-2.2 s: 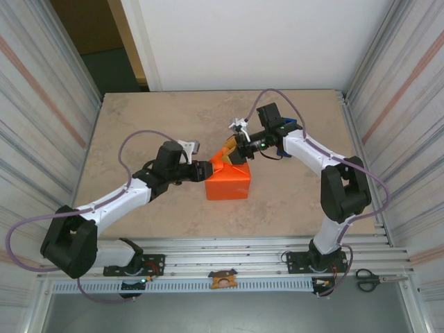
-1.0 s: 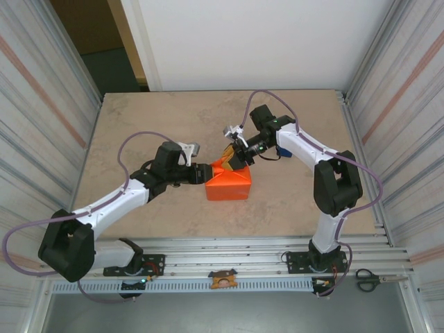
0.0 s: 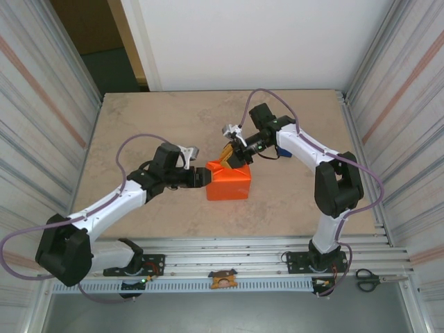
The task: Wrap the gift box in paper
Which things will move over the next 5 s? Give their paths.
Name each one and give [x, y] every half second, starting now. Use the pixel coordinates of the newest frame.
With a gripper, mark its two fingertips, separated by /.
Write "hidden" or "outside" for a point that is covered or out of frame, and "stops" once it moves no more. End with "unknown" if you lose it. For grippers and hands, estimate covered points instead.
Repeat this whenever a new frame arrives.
robot's left gripper: [204, 177]/[213, 177] [204, 177]/[213, 177] [196, 174]/[209, 172] [202, 173]/[215, 168] [206, 174]/[217, 171] [207, 174]/[218, 171] [207, 174]/[218, 171] [207, 174]/[218, 171] [205, 175]/[219, 172] [206, 173]/[221, 169] [207, 175]/[220, 173]
robot's right gripper: [221, 164]/[220, 159] [224, 173]/[223, 168] [225, 178]/[224, 173] [226, 179]/[224, 175] [225, 167]/[227, 157] [234, 157]/[251, 154] [231, 171]/[249, 169] [229, 169]/[249, 167] [230, 176]/[248, 173] [230, 175]/[246, 172] [230, 171]/[249, 170]

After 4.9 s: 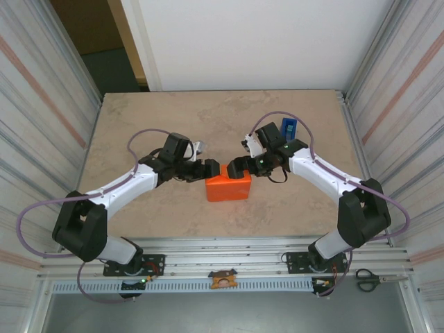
robot's right gripper: [229, 174]/[248, 172] [235, 173]/[253, 174] [235, 172]/[251, 173] [235, 166]/[254, 166] [267, 136]/[290, 140] [288, 138]/[297, 145] [293, 134]/[296, 137] [288, 138]/[291, 141] stops

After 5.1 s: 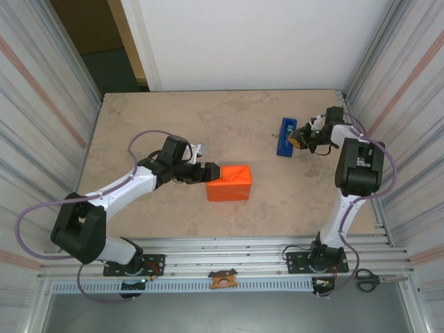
piece of clear tape: [288, 137] [288, 135] [288, 132] [288, 143] [286, 154] [286, 157] [287, 158] [287, 160] [260, 153] [237, 159] [229, 169]
robot's right gripper: [288, 138]/[290, 140] [289, 139]/[289, 139] [289, 131]/[289, 131] [286, 146]/[287, 147] [286, 158]/[286, 158] [285, 161]/[285, 162] [290, 160]/[290, 160] [288, 160]/[288, 160] [268, 147]/[268, 147] [239, 157]/[239, 158] [229, 171]/[229, 171]

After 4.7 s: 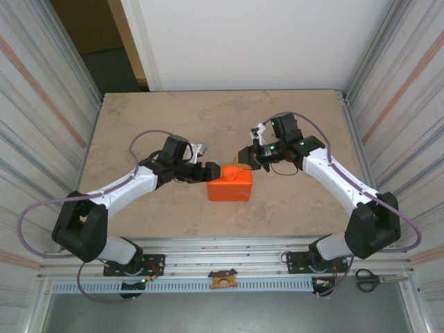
piece of clear tape: [231, 163] [228, 173] [230, 174] [228, 165] [228, 171] [229, 174] [230, 176] stops
robot's right gripper: [234, 162]/[234, 162] [229, 177]/[230, 177] [231, 176]/[231, 177] [228, 165]/[228, 165] [229, 168]/[230, 168] [232, 178]/[232, 178] [233, 183]/[233, 183] [233, 183]/[233, 183] stops

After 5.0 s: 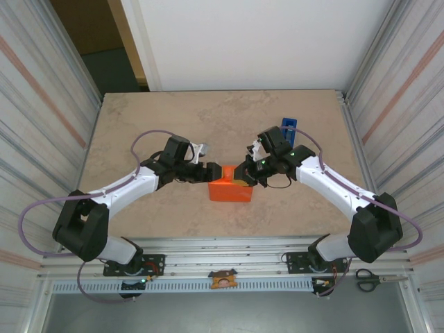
robot's left gripper: [211, 177]/[223, 176] [211, 177]/[223, 176] [211, 177]/[223, 176] [212, 177]/[224, 176] [212, 177]/[224, 176] [210, 175]/[224, 176] [209, 173]/[221, 174] [226, 165]/[227, 165] [234, 173]/[236, 174] stops

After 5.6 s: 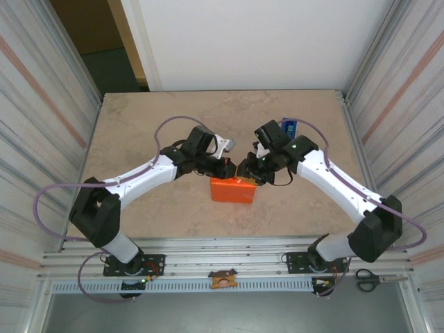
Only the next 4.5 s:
robot's right gripper: [238, 176]/[245, 180] [240, 173]/[245, 176] [248, 170]/[252, 173] [245, 173]/[247, 174] [249, 177]/[249, 177] [249, 182]/[250, 182] [246, 174]/[246, 174] [236, 186]/[236, 186] stops

